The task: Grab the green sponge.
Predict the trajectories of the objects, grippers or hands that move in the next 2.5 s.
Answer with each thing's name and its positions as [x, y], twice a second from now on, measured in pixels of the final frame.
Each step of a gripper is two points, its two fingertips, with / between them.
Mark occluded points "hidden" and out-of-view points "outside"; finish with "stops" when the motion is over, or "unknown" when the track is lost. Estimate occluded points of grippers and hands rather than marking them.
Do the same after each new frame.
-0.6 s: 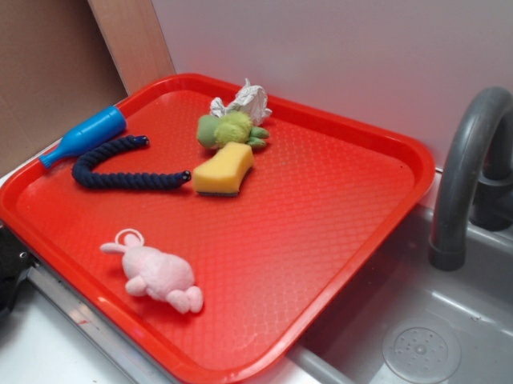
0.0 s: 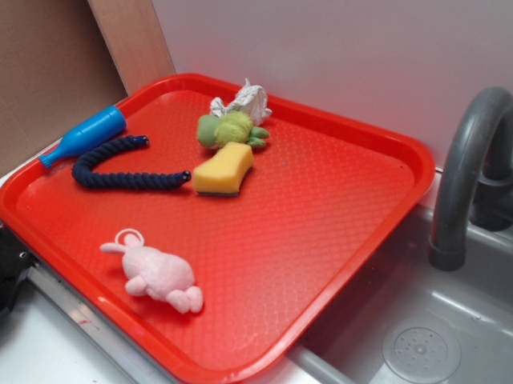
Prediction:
yellow sponge with green pad: [223, 170] [223, 170] [223, 170] [224, 170] [199, 150] [175, 130]
robot's right gripper: outside [40, 42]/[68, 45] [151, 109]/[184, 105] [205, 161]/[244, 160] [222, 179]/[258, 187] [157, 118]/[179, 126]

